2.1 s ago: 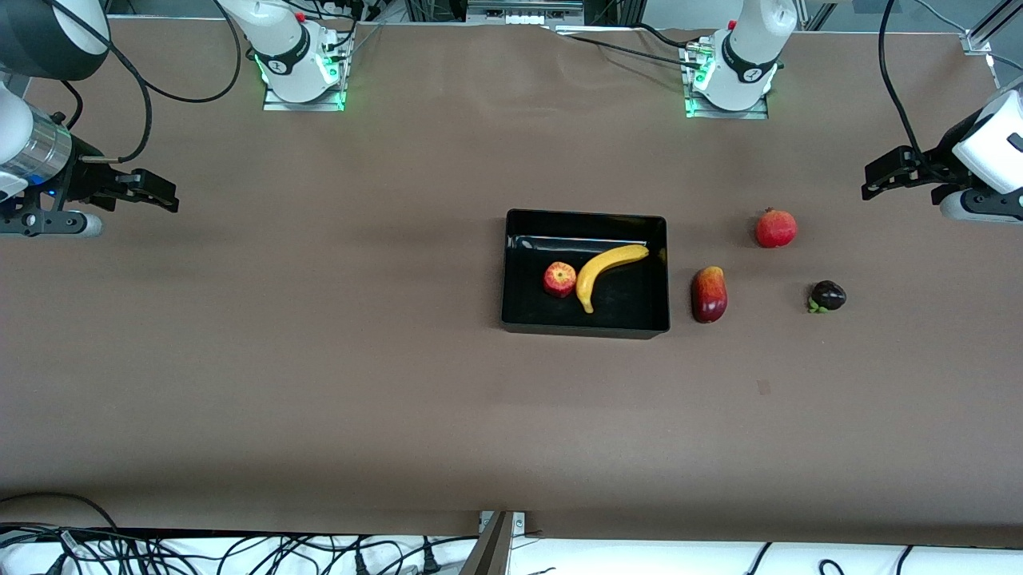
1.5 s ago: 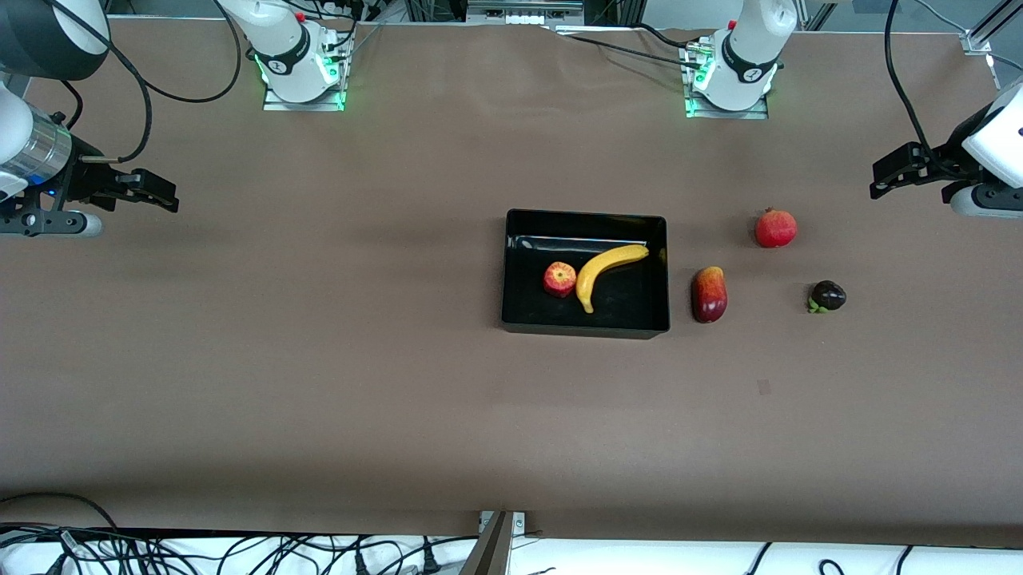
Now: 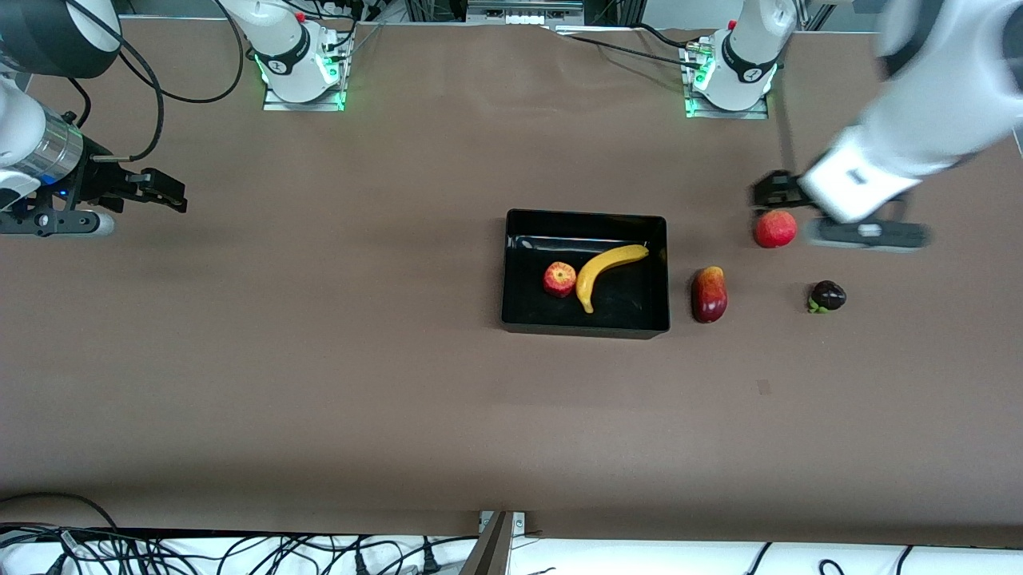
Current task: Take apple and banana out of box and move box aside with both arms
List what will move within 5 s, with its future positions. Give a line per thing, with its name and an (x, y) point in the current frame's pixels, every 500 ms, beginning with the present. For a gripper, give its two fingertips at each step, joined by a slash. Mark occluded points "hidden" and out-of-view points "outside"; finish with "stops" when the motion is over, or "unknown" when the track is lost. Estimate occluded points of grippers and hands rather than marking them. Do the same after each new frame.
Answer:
robot's left gripper: (760, 212)/(820, 217) (628, 211)/(678, 220) (590, 212)/(632, 223) (582, 225)/(623, 236) (556, 252)/(597, 263) (545, 274)/(585, 285) (542, 277)/(582, 286) (536, 272)/(576, 282) (537, 273)/(572, 283) (539, 274)/(567, 283) (569, 265)/(600, 274)

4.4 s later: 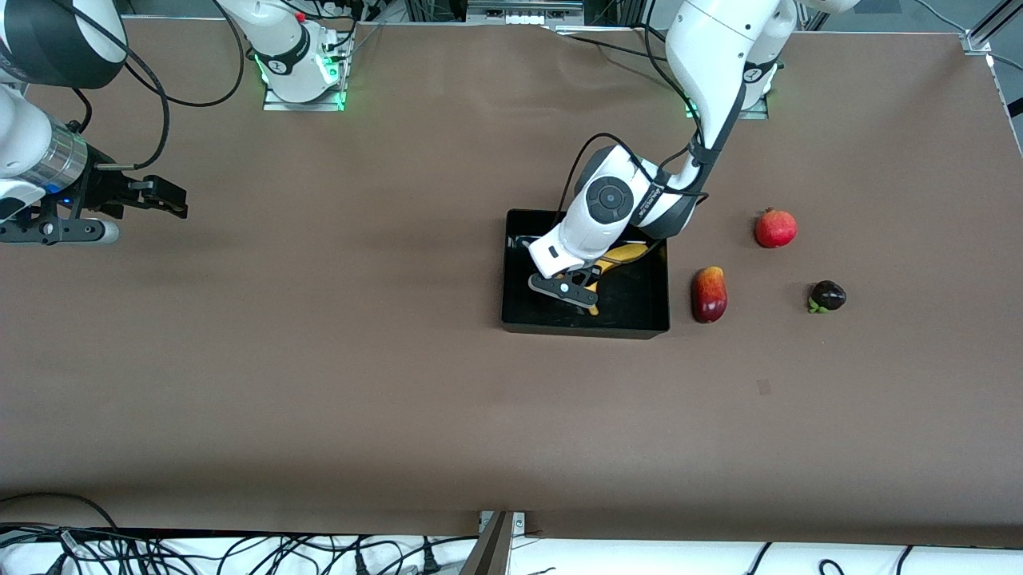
small red-yellow apple: hidden hidden (724, 272) (742, 272) (757, 276) stops
robot's left gripper: (539, 274)/(567, 283) (555, 267)/(585, 276) (674, 267)/(705, 281) (741, 259)/(769, 275) (746, 271)/(774, 285) (741, 272)/(767, 285) (744, 261)/(783, 281) (649, 228)/(691, 245) (586, 244)/(625, 261) (590, 257)/(628, 274) (591, 262)/(627, 278)

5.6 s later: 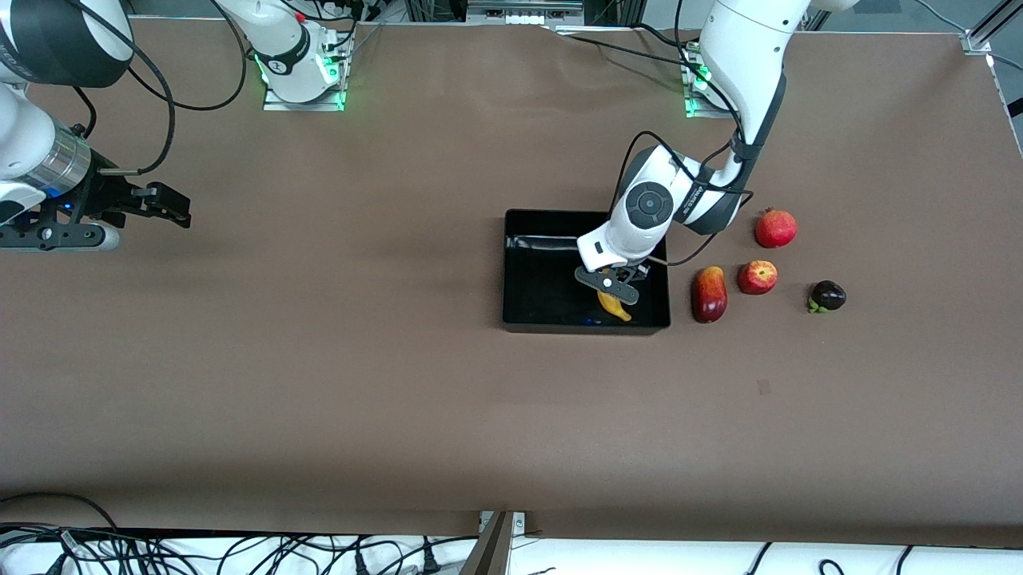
yellow banana: (614, 281) (618, 277) (625, 270) (670, 309) (716, 348) (751, 377) stops
black plastic box: (587, 272) (587, 268) (587, 268) (587, 268) (587, 268) (587, 268) (587, 268) (562, 279) (454, 295) (351, 297) (324, 289)
robot's left gripper: (601, 268)/(615, 275) (597, 263)/(610, 269) (612, 253)/(627, 260) (707, 294)/(721, 304) (741, 350)/(752, 362) (738, 360)/(748, 372) (739, 349)/(761, 373) (802, 279)/(850, 316) (857, 184)/(920, 195) (867, 172)/(932, 178) (886, 177)/(952, 181)
robot's right gripper: (127, 222)/(186, 222) (127, 222)/(186, 222) (124, 221)/(183, 222) (137, 227)/(195, 227) (250, 227)/(305, 219) (414, 246)/(462, 242) (493, 254)/(530, 252) (503, 260)/(505, 260) (380, 287)/(382, 287) (233, 275)/(235, 275) (196, 259)/(216, 260)

